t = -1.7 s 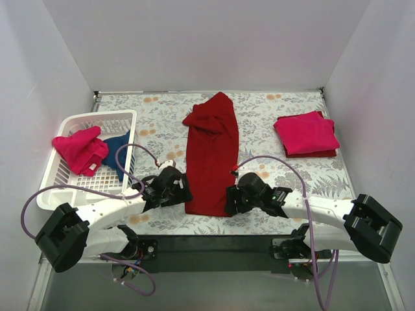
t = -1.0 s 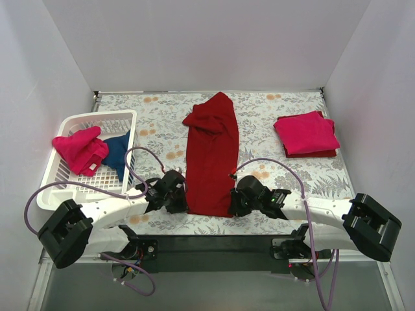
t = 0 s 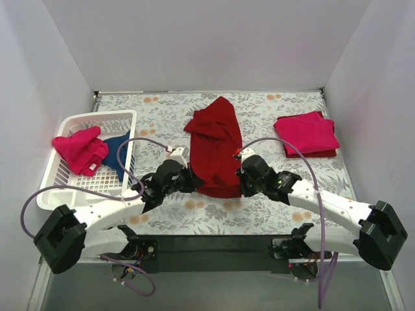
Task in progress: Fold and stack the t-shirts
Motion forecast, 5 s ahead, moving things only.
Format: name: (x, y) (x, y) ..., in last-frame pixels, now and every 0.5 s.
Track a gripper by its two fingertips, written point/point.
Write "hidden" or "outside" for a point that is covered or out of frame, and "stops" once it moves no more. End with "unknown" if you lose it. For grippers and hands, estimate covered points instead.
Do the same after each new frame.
dark red t-shirt: (215, 150) (215, 143) (215, 139) (215, 139) (215, 139) (217, 143) (219, 152) (220, 159) (220, 166) (220, 162) (219, 160)
robot's left gripper: (201, 181)/(203, 181) (198, 143)/(200, 143) (192, 137)/(199, 136) (179, 154)/(197, 148) (185, 164)/(202, 159) (197, 169)/(199, 168) (199, 175)/(201, 175) (196, 183)/(198, 183) (195, 170)/(197, 169) (190, 157)/(192, 156) (191, 149)/(193, 149)
robot's right gripper: (240, 188)/(242, 187) (232, 145)/(234, 144) (233, 137)/(236, 136) (238, 149)/(250, 145) (231, 166)/(245, 163) (236, 168)/(238, 168) (245, 177)/(246, 176) (251, 184)/(253, 183) (247, 162)/(249, 161) (238, 146)/(239, 146) (238, 144)/(239, 143)

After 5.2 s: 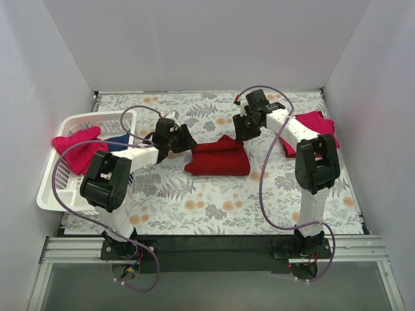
dark red t-shirt: (219, 159) (219, 155) (220, 155) (220, 154) (220, 152) (220, 149) (230, 143) (258, 136) (286, 129) (303, 126) (305, 130)
robot's left gripper: (188, 146)/(196, 143) (181, 123)/(200, 119) (193, 154)/(211, 152) (194, 171)/(210, 168) (200, 168)/(212, 167) (200, 168)/(214, 166) (194, 171)/(210, 169) stops
robot's right gripper: (237, 142)/(244, 140) (245, 130)/(261, 126) (244, 156)/(259, 154) (244, 162)/(256, 164) (233, 157)/(242, 159) (228, 158)/(229, 158) (236, 133)/(238, 133) (274, 123)/(276, 123) (300, 118)/(302, 117) (311, 119)/(316, 118) (308, 120)/(329, 117)

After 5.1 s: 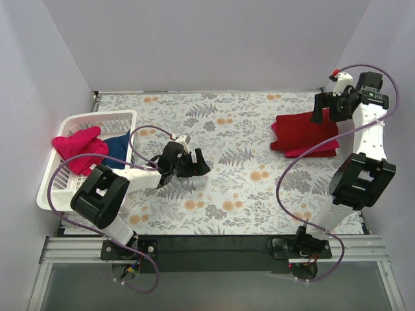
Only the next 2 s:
robot's left gripper: (193, 171)/(209, 169) (187, 171)/(204, 169) (180, 155)/(198, 154) (178, 153)/(195, 152) (176, 153)/(194, 152)
robot's right gripper: (311, 120)/(333, 116) (315, 126)/(342, 127) (270, 135)/(293, 131) (255, 151)/(276, 145) (255, 148)/(276, 143)

